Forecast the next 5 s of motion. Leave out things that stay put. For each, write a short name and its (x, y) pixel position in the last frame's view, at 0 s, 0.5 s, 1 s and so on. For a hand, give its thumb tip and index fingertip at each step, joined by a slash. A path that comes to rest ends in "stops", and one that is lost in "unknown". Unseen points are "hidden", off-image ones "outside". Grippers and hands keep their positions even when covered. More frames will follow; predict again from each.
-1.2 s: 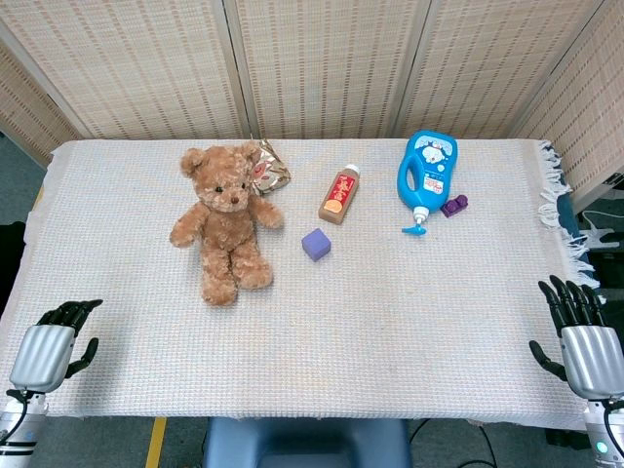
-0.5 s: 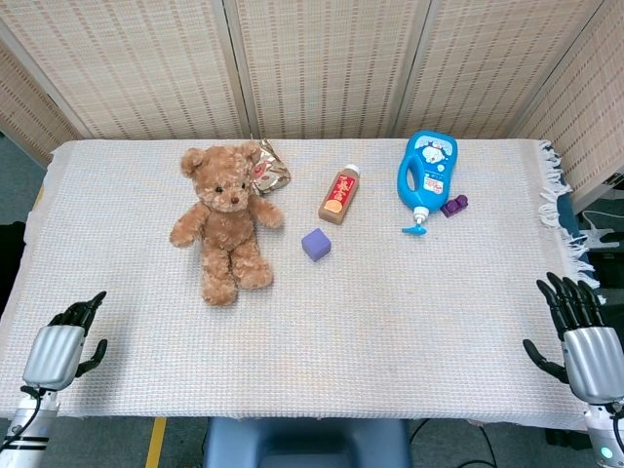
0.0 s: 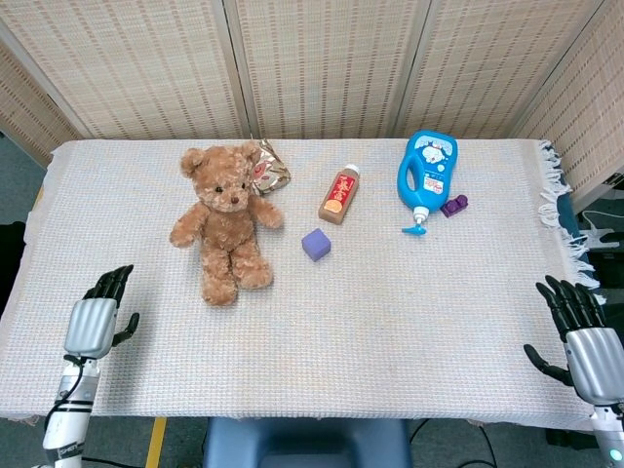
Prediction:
left robot hand: (136, 314)/(133, 265) (164, 280)/(152, 233) (188, 262)/(170, 217) (204, 254)/(183, 213) (203, 249)/(189, 218) (200, 245)/(191, 223) (202, 250)/(194, 231) (204, 254)/(198, 237) (206, 255)/(200, 237) (197, 266)/(192, 239) (168, 291)/(167, 243)
right robot hand: (526, 345)/(537, 284) (522, 351)/(527, 288) stops

